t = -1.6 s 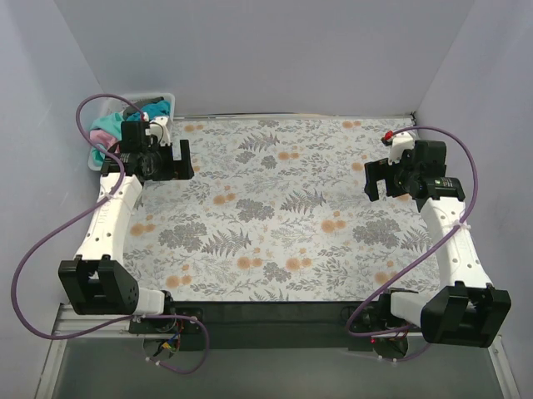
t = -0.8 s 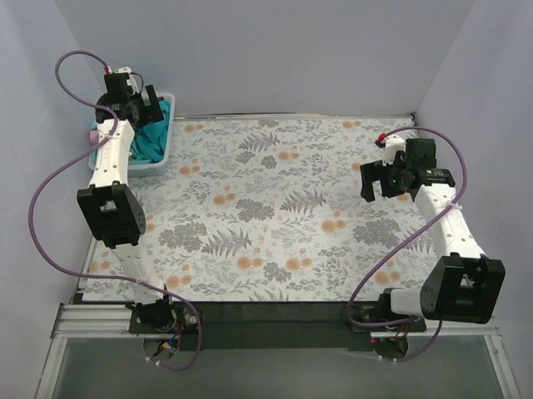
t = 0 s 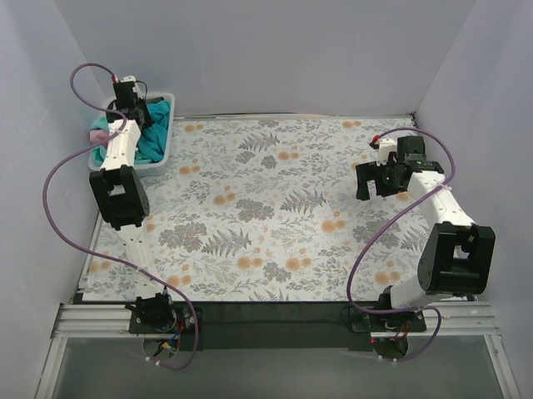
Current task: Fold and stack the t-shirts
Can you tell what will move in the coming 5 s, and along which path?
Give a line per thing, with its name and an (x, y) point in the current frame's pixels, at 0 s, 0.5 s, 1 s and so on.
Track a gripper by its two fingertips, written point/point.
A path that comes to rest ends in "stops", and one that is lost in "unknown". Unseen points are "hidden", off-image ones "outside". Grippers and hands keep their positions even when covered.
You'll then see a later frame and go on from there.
teal t-shirt: (148, 133) (140, 108) (135, 84) (184, 73) (241, 129) (278, 207) (275, 207) (275, 207) (276, 203) (279, 199) (281, 203)
robot's left gripper: (143, 124)/(146, 123) (122, 84)/(125, 83) (92, 10)/(95, 9) outside (233, 22)/(236, 24) (200, 177)/(217, 184) (217, 178)/(233, 191) (257, 179)/(271, 195) (254, 174)/(256, 175) (216, 149)/(222, 149) (207, 164)/(225, 167)
robot's right gripper: (358, 196)/(385, 190) (357, 194)/(383, 189) (357, 192)/(384, 186) (358, 191)/(384, 185) (358, 189)/(385, 183) (358, 193)/(384, 184) (353, 200)/(370, 195) (347, 196)/(358, 195) (355, 193)/(356, 193) (367, 188)/(368, 187) (368, 192)/(369, 192)

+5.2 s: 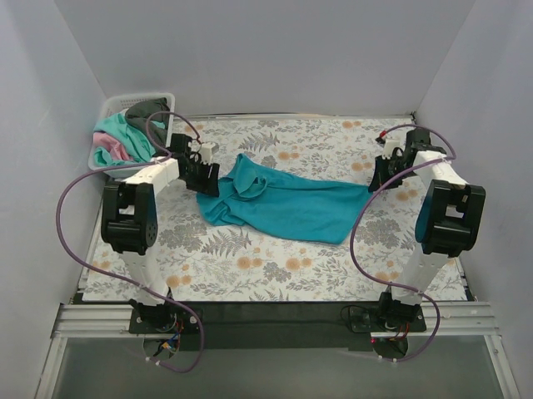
teal t-shirt: (281, 203) (275, 214) (277, 213) (277, 209) (277, 205) stops
robot's left gripper: (208, 191)/(219, 194) (178, 216)/(185, 219) (200, 183)/(219, 193) (244, 178)/(260, 186) (234, 140)/(236, 141) (224, 149)/(227, 151) (217, 146)/(231, 149) (222, 145)/(237, 148) (224, 146)/(237, 148) (224, 148)/(237, 150) (229, 150)/(234, 150)

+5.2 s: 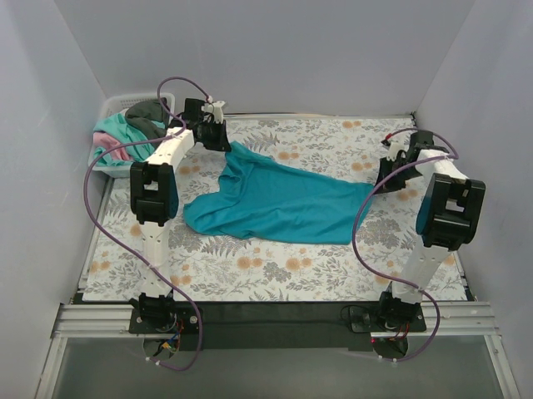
teal t-shirt: (277, 201) (281, 198) (283, 197) (239, 164) (197, 158) (255, 207) (311, 242) (309, 234) (299, 215) (290, 199) (290, 199)
robot's left gripper: (229, 149)/(231, 150) (218, 148)/(231, 149) (231, 150)/(233, 150) (192, 96)/(194, 96) (178, 92)/(180, 93) (303, 257)/(303, 259) (244, 230)/(245, 231) (228, 201)/(230, 202) (209, 185)/(211, 185) (211, 178)/(213, 178) (211, 180)/(213, 180)
robot's right gripper: (373, 192)/(374, 192) (380, 181)/(381, 181) (381, 178)/(382, 178) (402, 127)/(404, 127) (390, 119)/(399, 115) (373, 150)/(386, 145) (356, 189)/(366, 182) (359, 227)/(363, 224) (336, 170)/(344, 165) (357, 216)/(366, 212) (352, 232)/(362, 228)

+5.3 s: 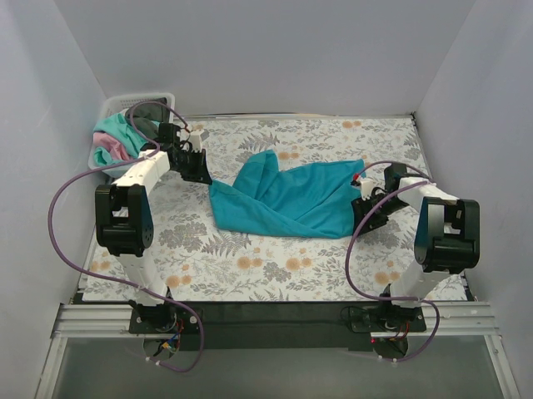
teal t-shirt: (290, 199) (289, 195) (301, 142) (287, 165) (273, 188) (265, 201) (266, 197) (273, 193) (276, 192) (274, 195) (272, 199)
robot's left gripper: (211, 182)/(213, 182) (210, 170)/(212, 170) (189, 103)/(192, 104) (135, 102)/(139, 104) (186, 98)/(188, 99) (189, 139)/(205, 141) (193, 196)/(203, 200) (195, 217)/(205, 223) (227, 242)/(235, 255) (233, 260)/(236, 267) (221, 272)/(222, 275)
robot's right gripper: (353, 235)/(361, 232) (368, 205)/(369, 204) (411, 119)/(413, 119) (459, 107)/(462, 106) (385, 127)/(387, 127) (363, 150)/(381, 142) (340, 215)/(346, 211) (351, 201)/(358, 196) (359, 217)/(368, 211) (362, 233)/(368, 230) (369, 235)/(370, 235)

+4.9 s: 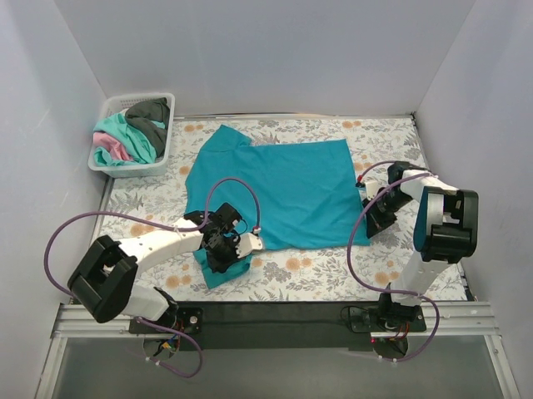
teal t-shirt: (272, 198) (269, 202) (266, 205) (266, 203) (265, 208) (265, 212) stops
robot's left gripper: (224, 271)/(224, 273) (223, 265)/(226, 279) (237, 261)/(241, 279) (236, 273)/(237, 275) (228, 279)/(228, 282) (229, 278)/(230, 288) (214, 165)/(226, 172) (205, 132)/(218, 135) (207, 142)/(221, 144) (213, 139)/(222, 140) (220, 140)/(222, 140)
robot's right gripper: (368, 236)/(369, 236) (367, 234)/(376, 229) (356, 255)/(361, 252) (359, 237)/(360, 236) (361, 231)/(362, 231) (364, 252)/(370, 245) (359, 159)/(367, 157) (343, 150)/(356, 148) (332, 152)/(344, 149) (337, 152)/(339, 151) (340, 150)/(351, 148)

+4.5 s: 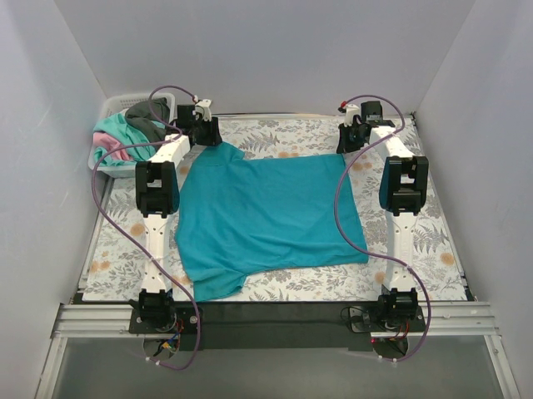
teal t-shirt: (265, 216) (266, 216) (267, 215) (268, 213) (269, 210) (275, 205) (275, 209) (275, 213) (275, 217) stops
robot's left gripper: (213, 139)/(222, 140) (220, 140)/(222, 140) (221, 140)/(222, 141) (221, 140)/(223, 140) (223, 130)/(225, 130) (224, 132)/(226, 132) (221, 145)/(223, 146) (217, 155)/(219, 156) (217, 185)/(219, 186) (215, 192)/(217, 193) (218, 178)/(226, 185)
robot's right gripper: (338, 152)/(339, 151) (340, 150)/(351, 148) (340, 151)/(349, 149) (340, 155)/(344, 154) (347, 145)/(348, 145) (355, 142)/(356, 141) (359, 151)/(360, 151) (363, 156)/(364, 155) (361, 174)/(362, 174) (362, 182)/(363, 182) (360, 180)/(367, 176)

